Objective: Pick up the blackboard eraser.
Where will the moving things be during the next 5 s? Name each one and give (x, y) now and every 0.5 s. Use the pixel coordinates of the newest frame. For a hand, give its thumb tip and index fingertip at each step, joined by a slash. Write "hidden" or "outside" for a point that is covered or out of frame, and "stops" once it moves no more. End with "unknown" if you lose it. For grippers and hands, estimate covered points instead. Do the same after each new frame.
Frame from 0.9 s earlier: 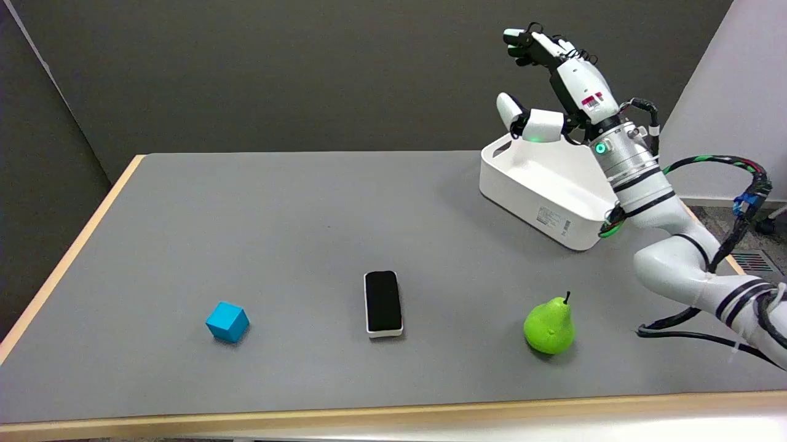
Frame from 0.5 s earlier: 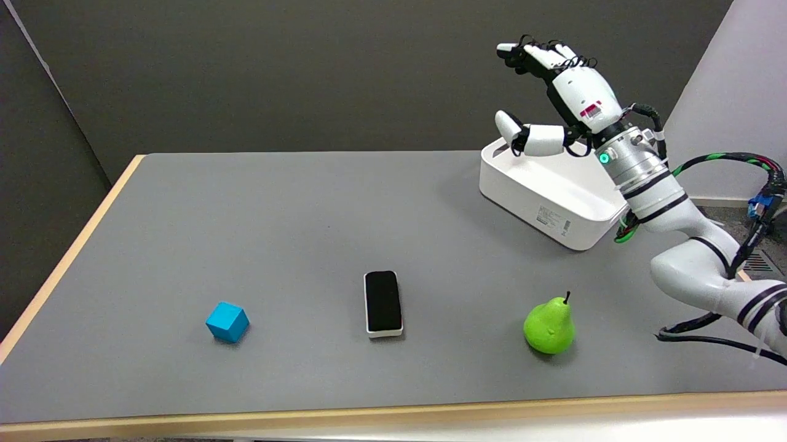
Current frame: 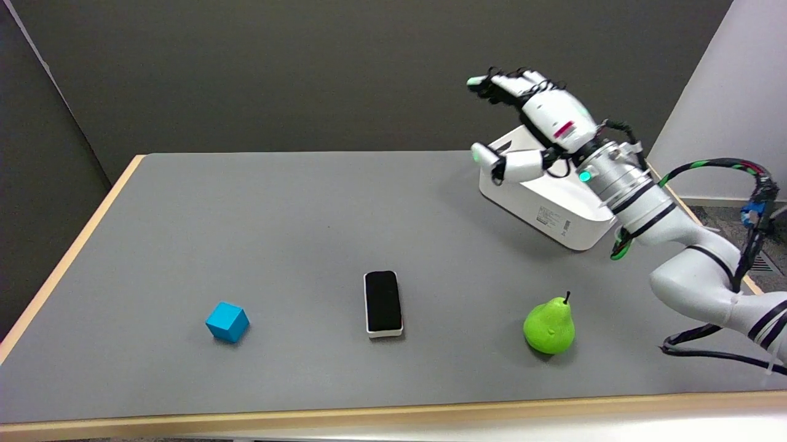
white five-fingered robot hand: (475, 147)/(469, 82) (417, 221)/(414, 130) (410, 278)/(398, 187) (403, 335)/(382, 243) (391, 349)/(374, 261) (379, 346)/(368, 261) (367, 338)/(362, 257) (364, 331)/(360, 254) (369, 330)/(364, 253) stops

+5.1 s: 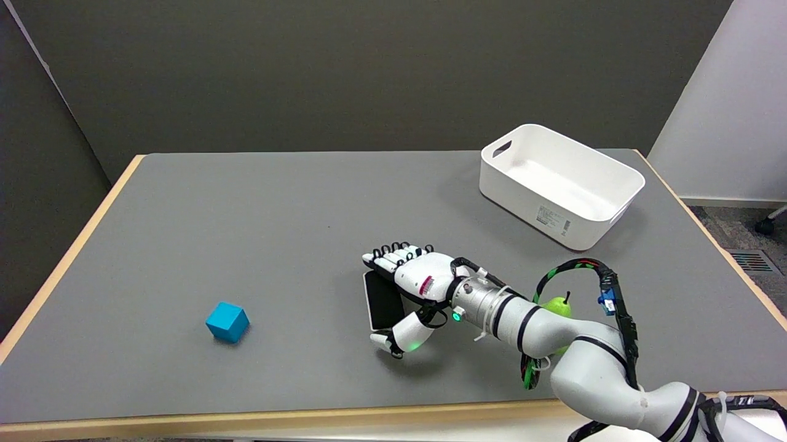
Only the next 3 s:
black and white blackboard eraser: (384, 302) (385, 299) (386, 296) (385, 294) (381, 294) (381, 286) (386, 269)
white five-fingered robot hand: (371, 336)/(364, 258) (377, 332)/(365, 255) (383, 328)/(366, 252) (384, 326)/(366, 252) (378, 327)/(365, 256) (378, 323)/(367, 251) (384, 312)/(376, 232)

